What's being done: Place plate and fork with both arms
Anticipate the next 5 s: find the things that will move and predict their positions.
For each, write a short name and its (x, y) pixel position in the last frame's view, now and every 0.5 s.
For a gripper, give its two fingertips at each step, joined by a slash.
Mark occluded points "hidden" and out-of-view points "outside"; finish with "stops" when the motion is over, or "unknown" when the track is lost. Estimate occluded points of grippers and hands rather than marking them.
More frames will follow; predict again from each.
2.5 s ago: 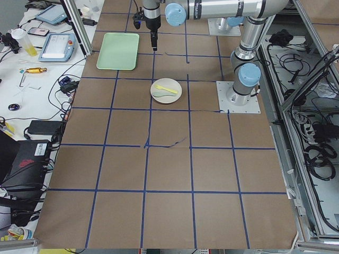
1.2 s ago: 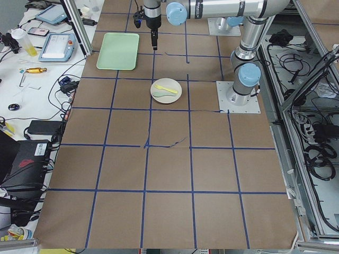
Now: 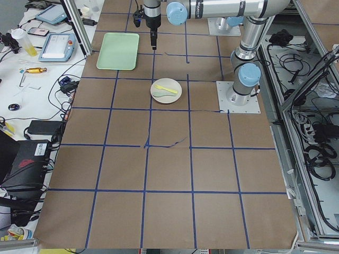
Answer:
robot's left gripper: (154, 50)/(155, 39) (154, 50)/(155, 39) (154, 54)/(154, 43) (154, 61)/(153, 50) (156, 74)/(154, 62) (158, 92)/(156, 81) (163, 103)/(163, 92) (167, 105)/(167, 94) (168, 107)/(167, 97) (168, 105)/(168, 101) (167, 104)/(167, 103)
robot's right gripper: (156, 3)/outside (156, 3)/outside (156, 4)/outside (157, 5)/outside (158, 6)/outside (158, 6)/outside (159, 7)/outside stops

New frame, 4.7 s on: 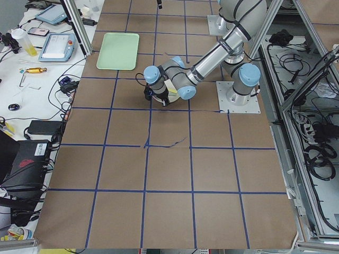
white round plate: (166, 91) (164, 89) (162, 88) (158, 85) (152, 77) (141, 66) (131, 55) (125, 50) (121, 48) stops
yellow plastic fork: (166, 89) (164, 88) (162, 88) (159, 85) (154, 78) hidden hidden hidden hidden hidden hidden
robot's left gripper: (168, 104)/(168, 102) (166, 104)/(166, 103) (162, 101)/(162, 101) (160, 98)/(160, 97) (155, 89)/(155, 88) (146, 73)/(146, 72) (138, 64)/(137, 64) (129, 59)/(129, 59) (125, 56)/(124, 56) stops

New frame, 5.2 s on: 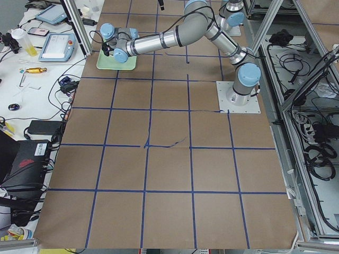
robot's left gripper: (124, 58)/(124, 56) (125, 57)/(123, 49) (132, 60)/(130, 50) (139, 63)/(140, 54) (154, 68)/(155, 58) (159, 72)/(160, 61) (161, 72)/(161, 61) (162, 73)/(163, 62) (164, 73)/(164, 62) stops
robot's right gripper: (162, 10)/(160, 3) (160, 8)/(158, 1) (155, 10)/(154, 3) (149, 18)/(148, 11) (141, 27)/(140, 19) (134, 35)/(133, 28) (127, 37)/(127, 33) (122, 40)/(123, 37) (121, 44)/(122, 40) (121, 47)/(122, 43) (122, 49)/(123, 45)

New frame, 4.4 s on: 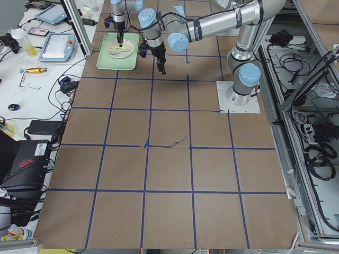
yellow plastic fork: (120, 48) (120, 47) (120, 47) (120, 47) (120, 40) (121, 34) (121, 33) (122, 36) stops
robot's right gripper: (121, 47)/(122, 42) (121, 48)/(122, 44) (122, 49)/(123, 45) (123, 48)/(123, 46) (123, 45)/(123, 44) (124, 36)/(124, 34) (126, 32)/(126, 31) (125, 37)/(125, 36) (125, 40)/(126, 37) (127, 34)/(128, 27) (138, 19)/(138, 12)

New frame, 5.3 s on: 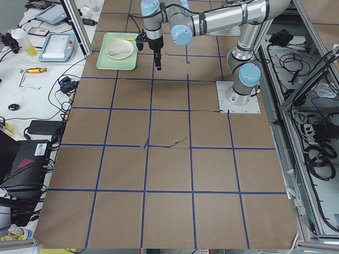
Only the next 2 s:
robot's left gripper: (160, 70)/(159, 60) (153, 62)/(153, 51) (154, 60)/(154, 49) (156, 55)/(157, 44) (156, 51)/(157, 41)
robot's right gripper: (146, 8)/(146, 1) outside outside stops

